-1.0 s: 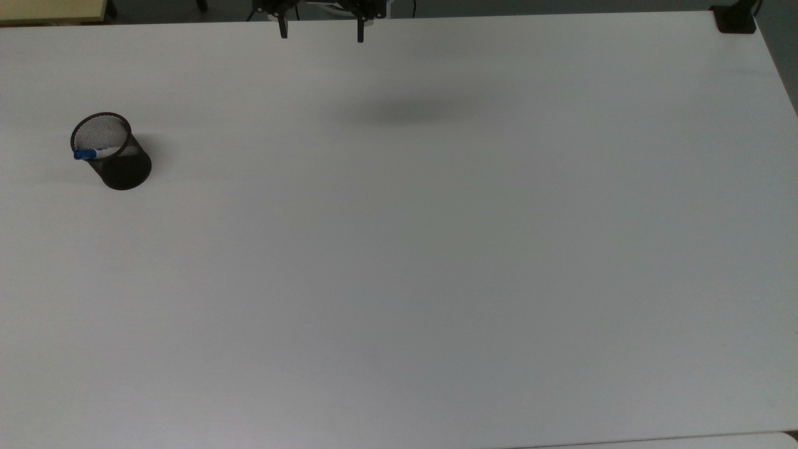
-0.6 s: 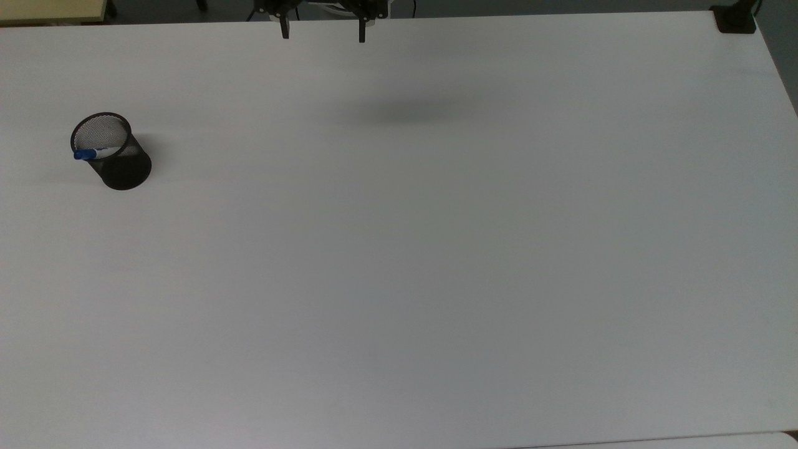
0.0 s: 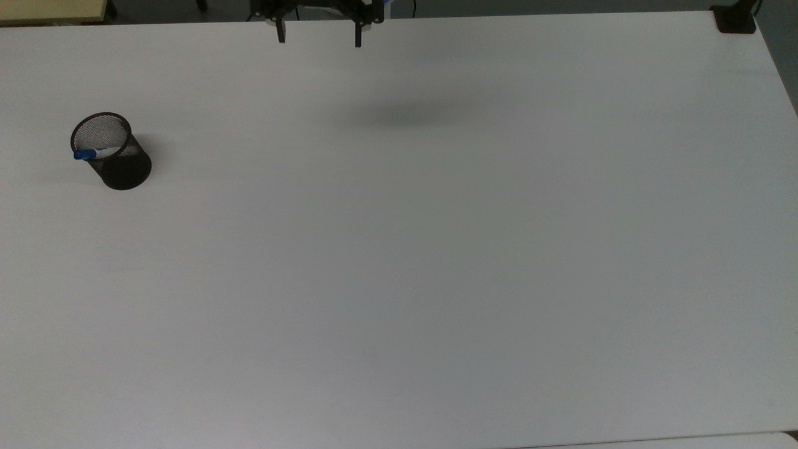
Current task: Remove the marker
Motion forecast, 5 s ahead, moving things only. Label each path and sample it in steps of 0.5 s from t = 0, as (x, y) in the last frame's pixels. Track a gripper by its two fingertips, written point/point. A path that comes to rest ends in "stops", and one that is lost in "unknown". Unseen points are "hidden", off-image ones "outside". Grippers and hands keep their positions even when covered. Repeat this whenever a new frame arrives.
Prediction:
white marker with blue cap: (105, 153) (105, 153) (105, 153) (105, 153) (105, 153) (103, 153) (93, 147) (88, 112) (199, 112) (256, 140) (287, 160)
gripper: (285, 38)/(354, 42) (172, 57)/(241, 66) (69, 88)/(135, 96) (62, 136)/(114, 143) (74, 153)/(97, 157) (81, 157)/(93, 159) (67, 150)/(78, 152) (55, 106)/(68, 108) (186, 117)/(198, 116) (241, 150)/(252, 149) (241, 165)/(279, 162)

